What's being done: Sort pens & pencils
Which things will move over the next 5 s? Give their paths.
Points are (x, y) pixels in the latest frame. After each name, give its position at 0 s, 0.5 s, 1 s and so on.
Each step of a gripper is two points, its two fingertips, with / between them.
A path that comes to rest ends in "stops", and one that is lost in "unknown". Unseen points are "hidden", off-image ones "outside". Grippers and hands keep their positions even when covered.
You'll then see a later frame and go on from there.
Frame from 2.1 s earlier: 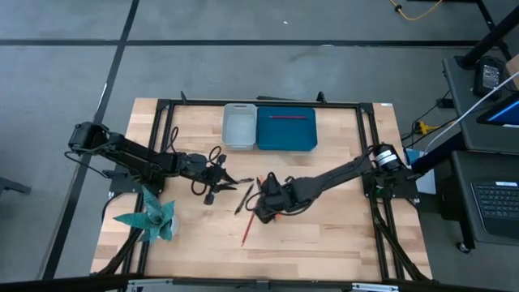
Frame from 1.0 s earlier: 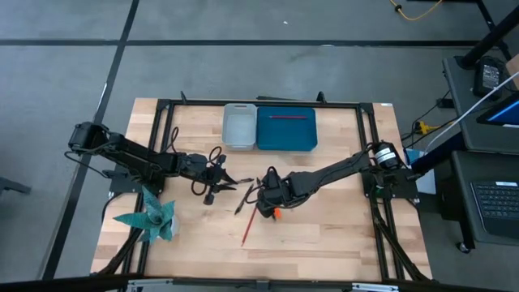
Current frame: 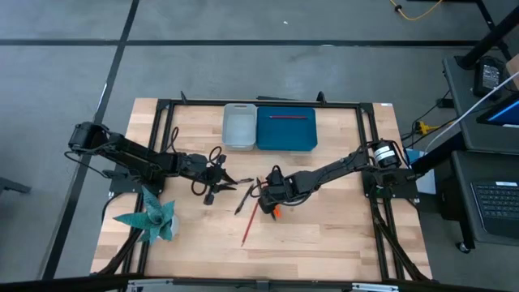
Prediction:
orange pencil: (270, 197) (271, 197) (272, 196) (275, 196) (278, 195) (278, 195) (278, 195) (279, 194) (280, 193) (280, 191) (280, 188)
robot's right gripper: (270, 196)/(275, 192) (273, 199)/(279, 196) (274, 198)/(279, 194) (277, 197)/(279, 195) (277, 197)/(280, 194) (277, 197)/(280, 194) (278, 196)/(279, 195) (278, 196)/(279, 195) (276, 195)/(278, 193) (277, 194)/(279, 192) (278, 189)/(279, 187)

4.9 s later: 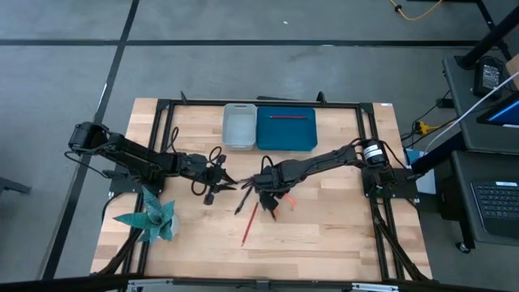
orange pencil: (281, 190) (279, 181) (278, 172) hidden hidden (278, 140) (283, 128) (290, 127) stops
robot's right gripper: (278, 191)/(279, 190) (273, 179)/(274, 177) (273, 169)/(274, 168) (275, 162)/(276, 161) (276, 155)/(277, 154) (278, 147)/(279, 146) (283, 130)/(283, 130) (284, 117)/(284, 117) (280, 129)/(280, 128) (285, 160)/(285, 159) (278, 173)/(278, 173)

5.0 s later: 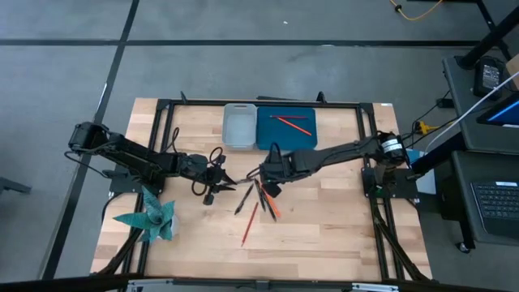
red pencil: (250, 224) (250, 224) (250, 224) (250, 224) (250, 224) (249, 225) (243, 233) stops
black pen: (260, 195) (260, 195) (260, 195) (260, 195) (259, 195) (257, 195) (246, 198) stops
black pen: (268, 205) (268, 205) (268, 205) (268, 205) (268, 205) (268, 206) (269, 219) stops
robot's right gripper: (278, 173)/(278, 173) (271, 184)/(275, 180) (272, 193)/(275, 188) (270, 198)/(273, 193) (270, 202)/(273, 197) (270, 204)/(273, 200) (272, 203)/(276, 198) (272, 204)/(275, 199) (273, 202)/(274, 201) (273, 202)/(273, 201) (268, 197)/(269, 196)

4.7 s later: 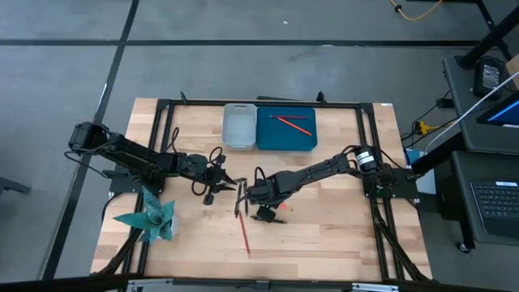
robot's right gripper: (271, 201)/(271, 200) (268, 196)/(269, 195) (268, 195)/(269, 194) (268, 195)/(268, 194) (261, 197)/(263, 193) (258, 197)/(261, 192) (261, 197)/(263, 194) (262, 197)/(263, 195) (262, 196)/(263, 194) (265, 192)/(267, 190) (265, 192)/(266, 190)

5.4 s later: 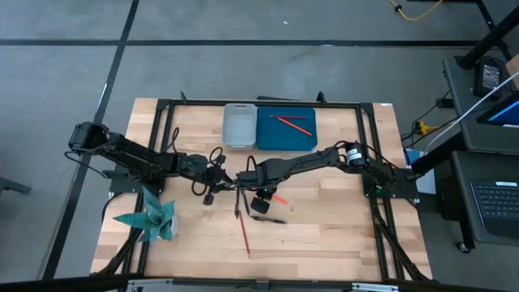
orange pencil: (271, 193) (276, 188) (281, 183) (284, 180) (283, 180) (283, 180) (282, 180) stops
robot's right gripper: (265, 195)/(266, 193) (266, 196)/(267, 194) (273, 187)/(275, 181) (273, 182)/(276, 175) (274, 180)/(277, 174) (275, 182)/(278, 176) (274, 181)/(276, 177) (276, 181)/(277, 179) (276, 181)/(277, 179) (274, 180)/(275, 178) (273, 178)/(274, 176)

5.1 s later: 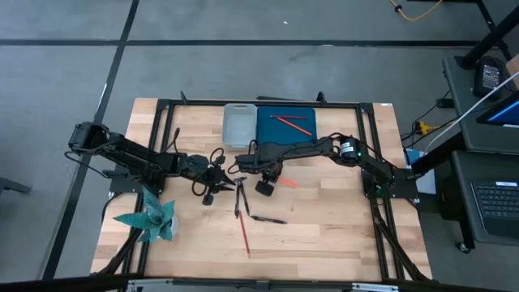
orange pencil: (279, 178) (280, 167) (278, 152) (281, 139) (285, 131) (286, 125) (288, 129) (288, 134) (286, 136) stops
robot's right gripper: (274, 178)/(275, 176) (273, 166)/(274, 164) (270, 149)/(271, 147) (273, 137)/(274, 135) (278, 128)/(279, 127) (279, 121)/(280, 120) (278, 125)/(279, 124) (282, 135)/(283, 133) (279, 133)/(280, 132) stops

